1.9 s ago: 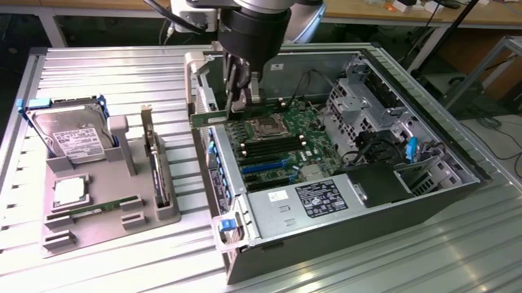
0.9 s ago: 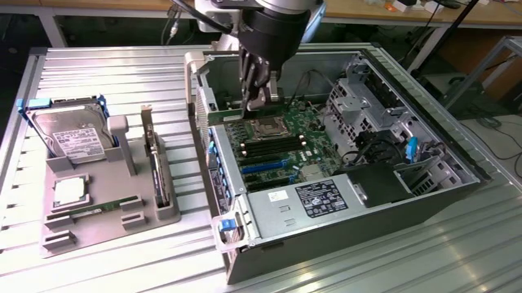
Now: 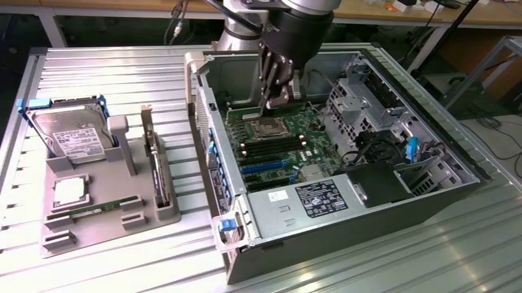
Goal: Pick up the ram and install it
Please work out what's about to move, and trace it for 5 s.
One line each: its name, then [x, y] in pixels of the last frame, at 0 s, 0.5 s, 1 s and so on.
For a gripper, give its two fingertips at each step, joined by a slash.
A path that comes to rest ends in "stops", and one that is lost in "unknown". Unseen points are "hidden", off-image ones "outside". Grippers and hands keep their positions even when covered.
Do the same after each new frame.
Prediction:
green RAM stick: [266, 112] [276, 110] [286, 109] [288, 105] [285, 100] stops
black robot gripper: [263, 112]/[264, 107] [273, 111]/[275, 106] [283, 110]/[285, 105] [285, 106]/[287, 101] [284, 100]/[286, 95] stops

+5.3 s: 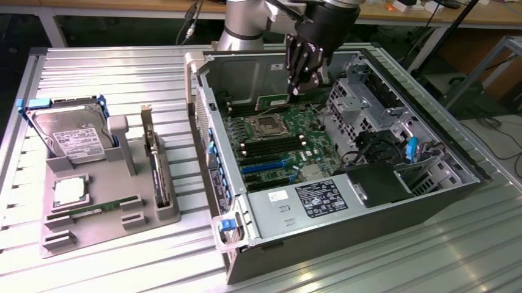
green RAM stick: [289, 99] [287, 103] [286, 107] [285, 112] [283, 117] [282, 123] [280, 126] [278, 129] [277, 132] stops
black robot gripper: [288, 100]/[289, 95] [287, 104]/[287, 99] [285, 107]/[286, 103] [284, 113]/[285, 108] [282, 118]/[283, 113] [281, 123]/[282, 119] [279, 127]/[280, 122] [277, 130]/[278, 125] [276, 133]/[277, 128] stops

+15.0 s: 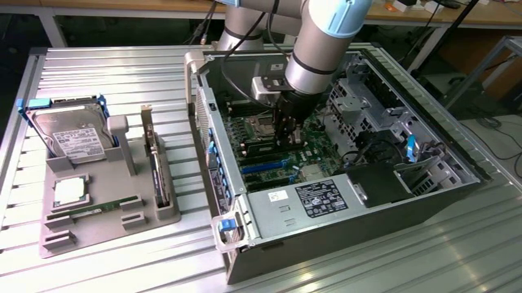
black robot gripper: [274, 147]/[275, 143] [275, 150]/[274, 140] [281, 146]/[279, 136] [290, 138]/[288, 130] [292, 137]/[291, 130] [295, 136]/[295, 130] [297, 134]/[298, 130] [298, 136]/[299, 132] [298, 138]/[299, 134] [298, 140]/[299, 136] [298, 142]/[299, 139]

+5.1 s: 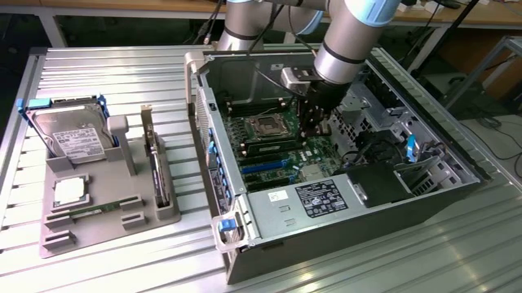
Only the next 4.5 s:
black robot gripper: [298, 142]/[299, 139] [284, 142]/[285, 138] [271, 141]/[272, 137] [262, 141]/[263, 137] [255, 142]/[256, 138] [255, 143]/[256, 139] [254, 144]/[255, 141] [254, 146]/[255, 142] [254, 148]/[254, 145] [255, 143]/[256, 139]

